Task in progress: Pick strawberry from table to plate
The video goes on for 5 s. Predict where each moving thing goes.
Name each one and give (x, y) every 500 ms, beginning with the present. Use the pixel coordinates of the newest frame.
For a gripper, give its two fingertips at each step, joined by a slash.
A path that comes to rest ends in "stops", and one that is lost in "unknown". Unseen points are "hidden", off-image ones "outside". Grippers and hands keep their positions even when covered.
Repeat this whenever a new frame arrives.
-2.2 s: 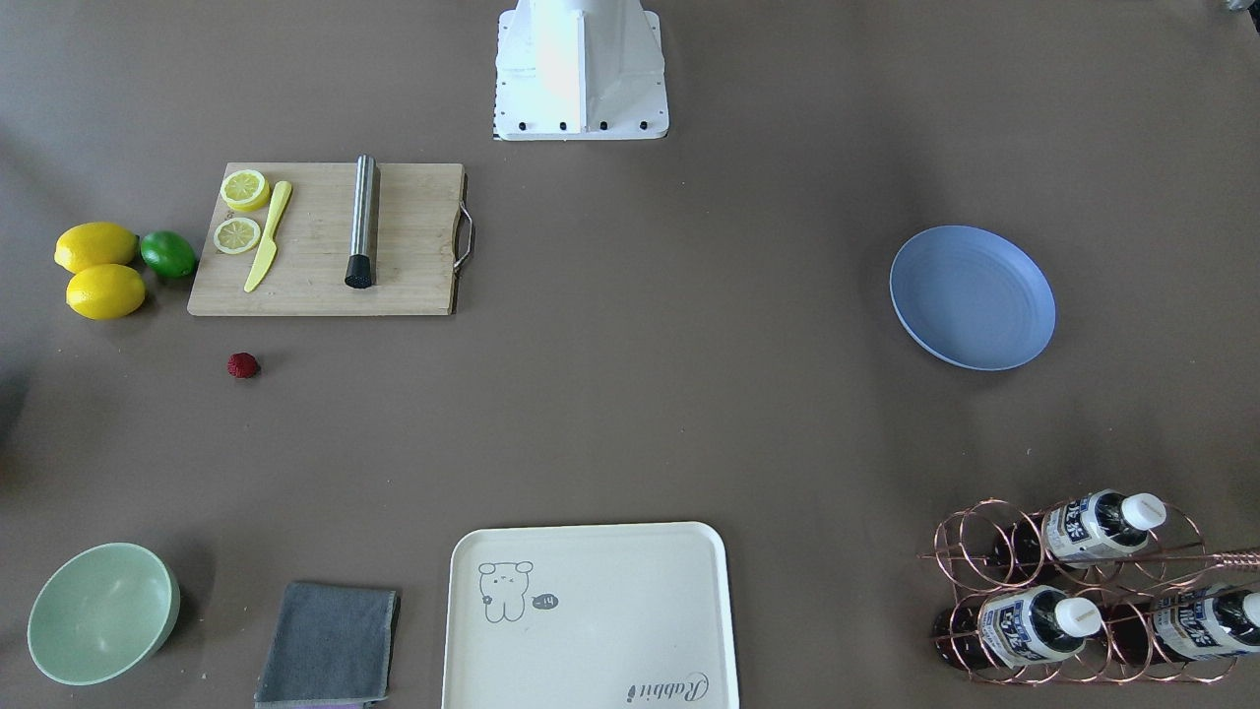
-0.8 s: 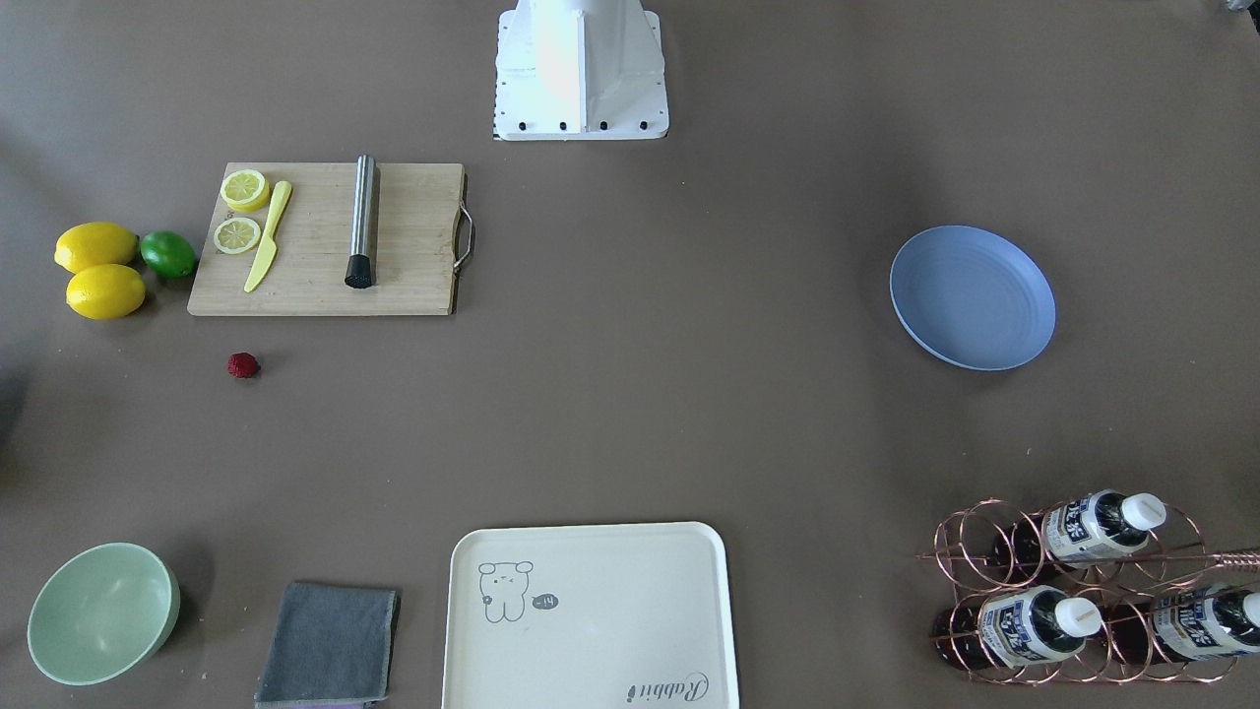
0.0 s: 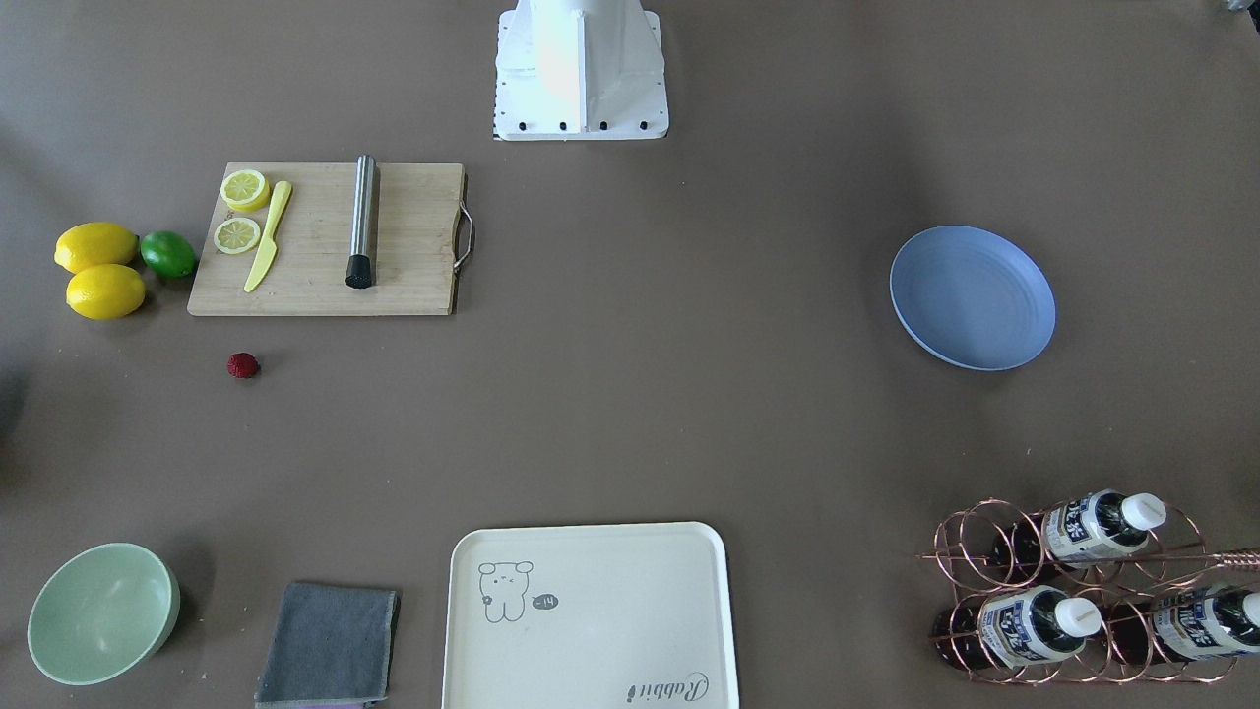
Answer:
blue plate: (973, 297) (973, 297) (973, 297) (973, 297) (969, 298) (928, 305) (886, 312) (845, 319) (683, 339) (606, 350) (586, 356)
robot's left gripper: outside outside outside/(1187, 315) (1141, 349)/(1079, 326) (1102, 353)/(1045, 331) (1066, 347)/(1039, 335) (1037, 339)/(1033, 338) (947, 354)/(944, 352) (761, 374)/(757, 373) (675, 376)/(672, 375) (687, 385)/(661, 376)

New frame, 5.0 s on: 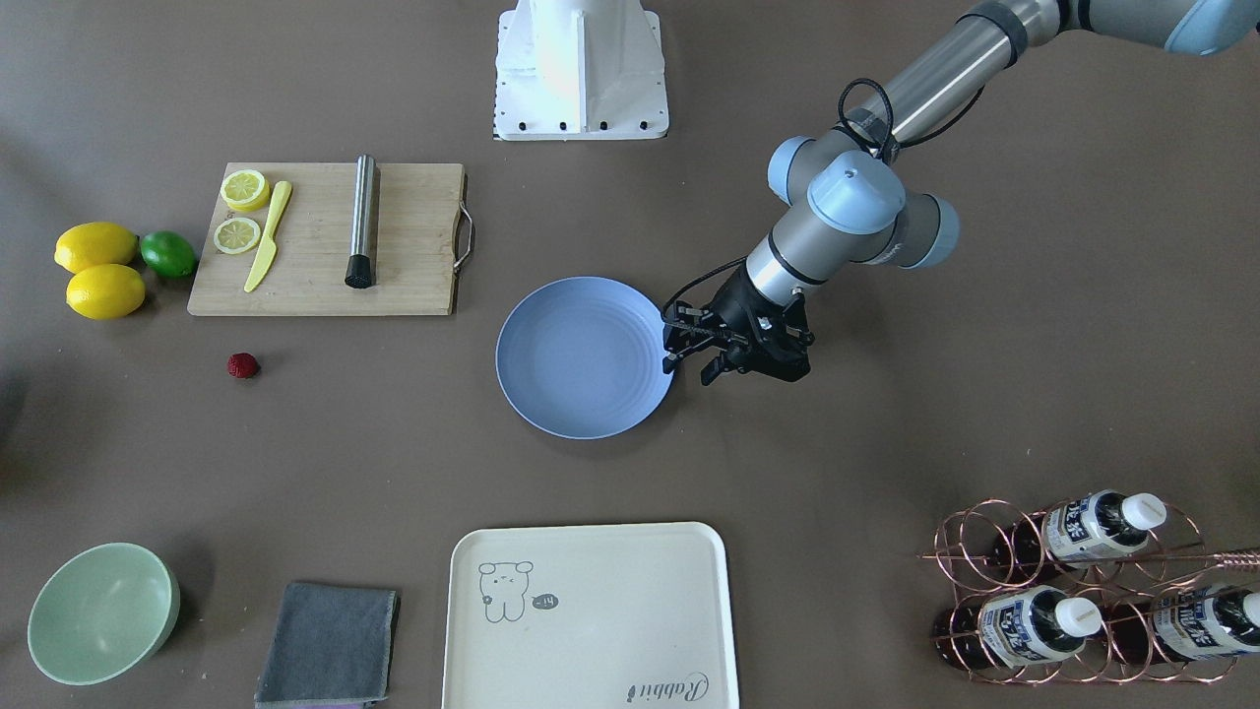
red strawberry: (242, 364) (242, 364) (242, 364) (242, 364) (242, 364) (242, 364) (242, 364) (242, 364) (244, 365) (258, 366) (322, 370)
robot's left gripper: (693, 387)/(662, 376) (873, 420)/(809, 395) (1144, 444)/(1069, 408) outside outside outside outside outside stops
robot's right gripper: outside outside (73, 315)/outside (192, 331)/(118, 328) (243, 344)/(169, 342) (263, 357)/(190, 358) (268, 362)/(204, 360) (274, 361)/(218, 358) (268, 363)/(233, 361) (274, 364)/(250, 363) (331, 371)/(308, 368)

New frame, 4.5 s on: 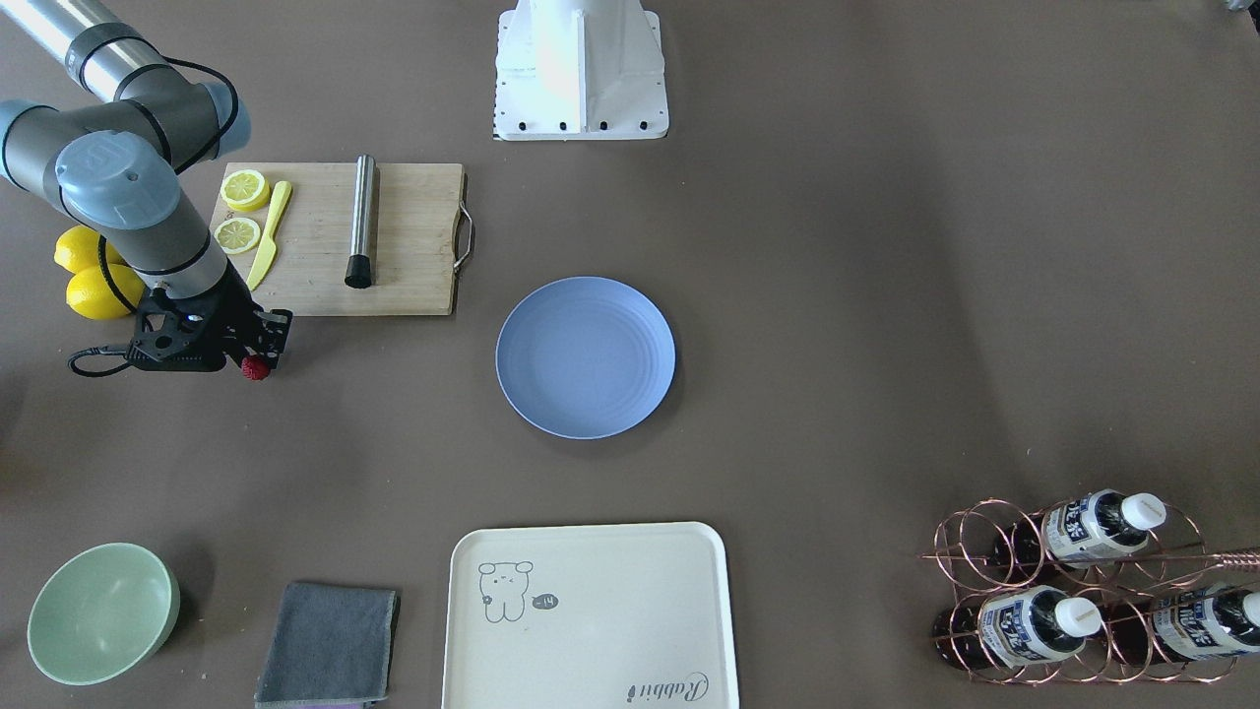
red strawberry: (256, 366) (319, 370) (426, 363) (525, 357) (568, 358) (582, 360) stops
robot's right gripper: (272, 364)/(248, 363) (327, 371)/(304, 368) (445, 355)/(423, 349) (547, 362)/(525, 353) (591, 365)/(570, 356) (597, 364)/(574, 354) (611, 366)/(555, 342) (533, 388)/(468, 359) (354, 431)/(276, 406) (125, 398)/(30, 390) outside

